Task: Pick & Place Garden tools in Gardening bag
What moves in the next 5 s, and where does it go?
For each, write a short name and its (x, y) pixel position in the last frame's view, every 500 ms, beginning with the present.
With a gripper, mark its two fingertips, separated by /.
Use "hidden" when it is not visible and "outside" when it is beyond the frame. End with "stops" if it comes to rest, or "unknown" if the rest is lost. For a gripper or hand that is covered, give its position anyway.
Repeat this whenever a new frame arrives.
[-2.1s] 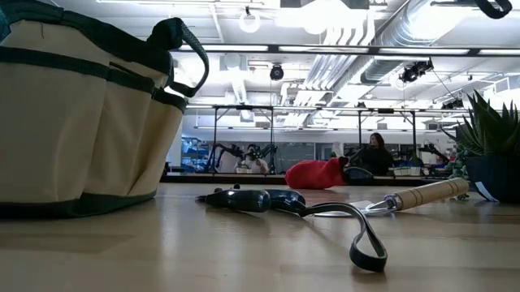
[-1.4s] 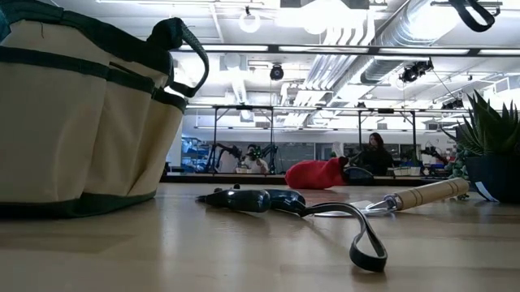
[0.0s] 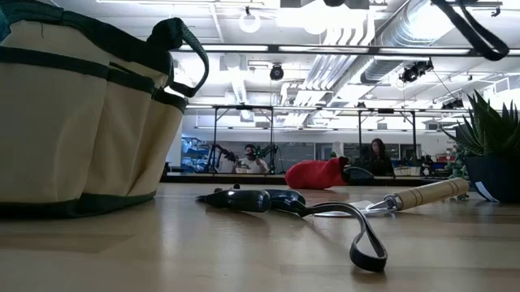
dark garden tool with wrist strap: (447, 5) (282, 4) (182, 17) (146, 36) (124, 54) (127, 55) (137, 60) (131, 68) hidden hidden hidden
robot's left gripper: outside outside outside outside outside outside outside (178, 14)/(178, 14) (161, 38)/(161, 37) (154, 52)/(154, 51) (159, 78)/(159, 77)
robot's right gripper: outside outside/(307, 4) outside/(312, 15) outside/(315, 20) (333, 8)/(313, 37) (330, 12)/(311, 41) (327, 10)/(309, 39) (333, 14)/(314, 44) (328, 11)/(310, 40) (319, 15)/(304, 43) (319, 16)/(304, 43)

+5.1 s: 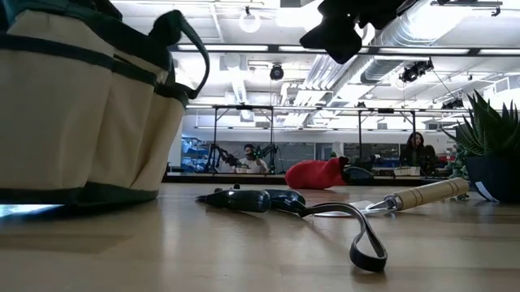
red gardening gloves: (317, 174) (317, 174) (317, 174) (317, 174) (317, 174) (318, 174) (321, 174) (318, 166) (308, 108) (305, 17) hidden
robot's left gripper: (161, 82)/(161, 82) (162, 82)/(162, 81) (163, 81)/(164, 79) (175, 61)/(177, 42) (188, 14)/outside outside outside outside outside outside outside
robot's right gripper: (321, 13)/(305, 41) (326, 21)/(309, 48) (326, 21)/(309, 48) (326, 21)/(309, 48) (303, 59)/(303, 69) (323, 123)/(334, 124) (324, 174)/(335, 169) (331, 188)/(332, 187) (315, 114)/(316, 114) (314, 33)/(313, 34) outside

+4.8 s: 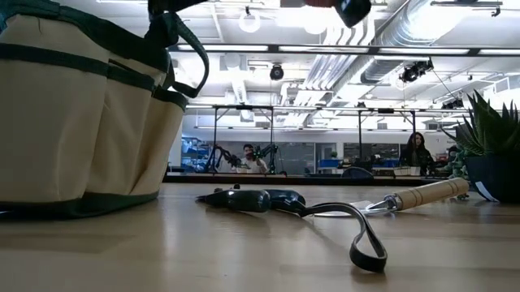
red gardening gloves: (315, 0) hidden hidden hidden hidden (317, 4) (294, 0) hidden hidden (127, 0) (119, 5)
robot's right gripper: outside outside outside outside outside outside outside/(328, 22) (339, 1)/(320, 24) (328, 4)/(314, 29) stops

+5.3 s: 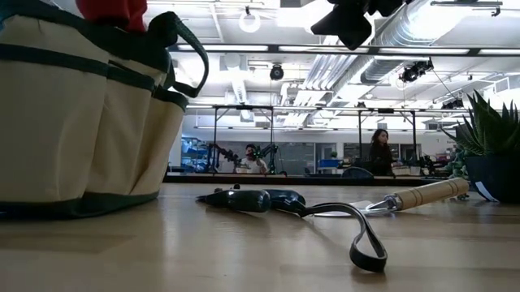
red gardening gloves: (112, 10) (99, 20) (115, 26) (111, 31) (106, 37) hidden hidden hidden hidden hidden hidden
robot's left gripper: outside outside (107, 13)/(107, 12) (109, 9)/(109, 8) (102, 15)/(102, 14) (92, 19)/(92, 18) (97, 22)/(97, 21) (83, 31)/(84, 20) (91, 34)/outside (102, 25)/outside outside
robot's right gripper: (328, 3)/(315, 30) (317, 9)/(304, 34) (311, 13)/(300, 37) (312, 13)/(300, 37) (315, 18)/(303, 42) (316, 20)/(303, 43) (316, 20)/(303, 42) (316, 20)/(303, 43) (318, 22)/(304, 44) (342, 2)/(317, 33) (365, 48)/(340, 71)

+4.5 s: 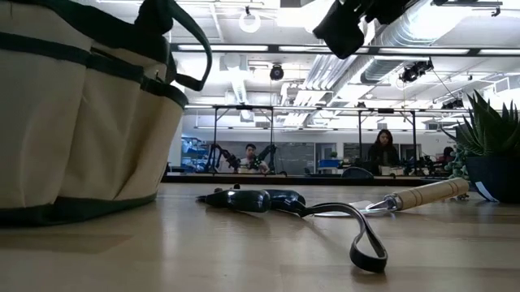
wooden-handled trowel: (395, 200) (395, 200) (395, 200) (395, 200) (398, 200) (394, 192) (384, 105) (379, 10) hidden hidden hidden
robot's left gripper: (102, 25)/outside outside outside outside outside outside outside outside outside outside outside
robot's right gripper: (342, 2)/(317, 33) (365, 48)/(340, 71) (412, 73)/(373, 93) (427, 192)/(390, 184) (441, 212)/(414, 205) (426, 208)/(419, 206) (410, 125)/(404, 126) outside outside outside outside

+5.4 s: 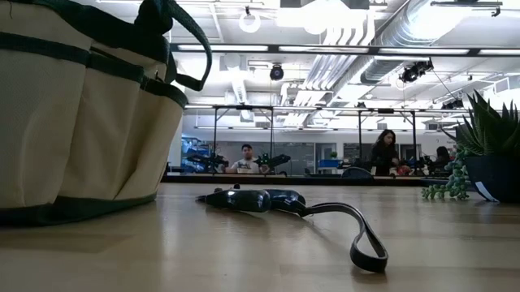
wooden-handled trowel: hidden hidden hidden hidden hidden hidden hidden (129, 9) (107, 23) (93, 41) (90, 51)
robot's left gripper: outside outside outside outside outside outside outside outside (133, 8)/(137, 2) (130, 42)/(133, 37) (130, 54)/(133, 49)

